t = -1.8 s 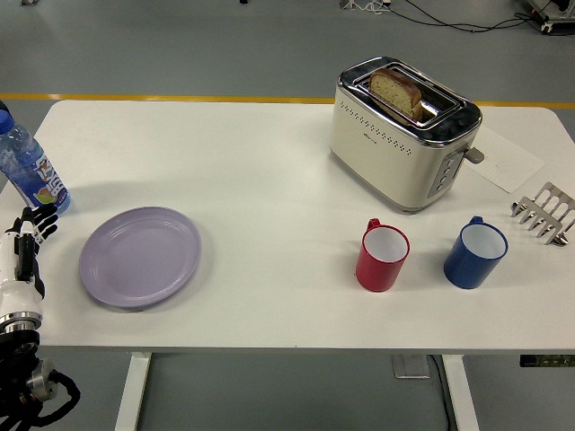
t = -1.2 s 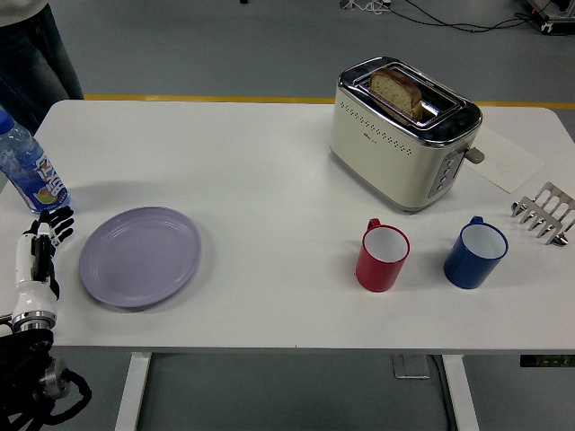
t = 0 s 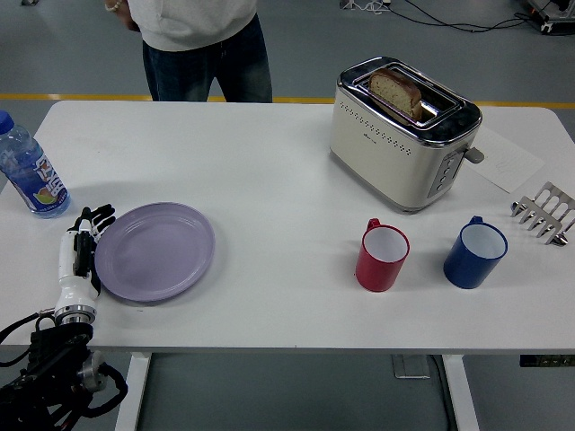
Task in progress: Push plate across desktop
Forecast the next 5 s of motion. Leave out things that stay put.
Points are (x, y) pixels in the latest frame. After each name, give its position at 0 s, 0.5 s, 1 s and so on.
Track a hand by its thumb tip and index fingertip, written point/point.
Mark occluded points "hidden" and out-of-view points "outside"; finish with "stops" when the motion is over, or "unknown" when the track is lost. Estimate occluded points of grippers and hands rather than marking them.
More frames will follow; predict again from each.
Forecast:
purple plate: (155, 252) (171, 251) (189, 251) (211, 252) (231, 253) (247, 253) (259, 254) stops
black and white robot hand: (86, 209)/(110, 206) (102, 205)/(125, 202) (117, 202)/(141, 199) (138, 201)/(163, 198) (161, 199)/(186, 197) (177, 196)/(201, 194) (190, 195)/(215, 193) (183, 185)/(208, 183) (157, 163)/(182, 161) (113, 145)/(142, 143) (59, 158)/(92, 157)

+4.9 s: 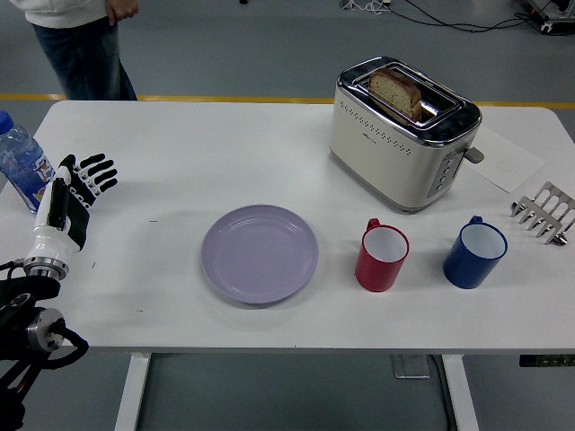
black and white robot hand: (71, 156)/(103, 156) (9, 166)/(45, 161) (0, 176)/(32, 174) (0, 179)/(28, 176) (1, 179)/(34, 175) (8, 182)/(42, 179) (15, 187)/(48, 186) (19, 190)/(52, 189) (15, 184)/(49, 184) stops

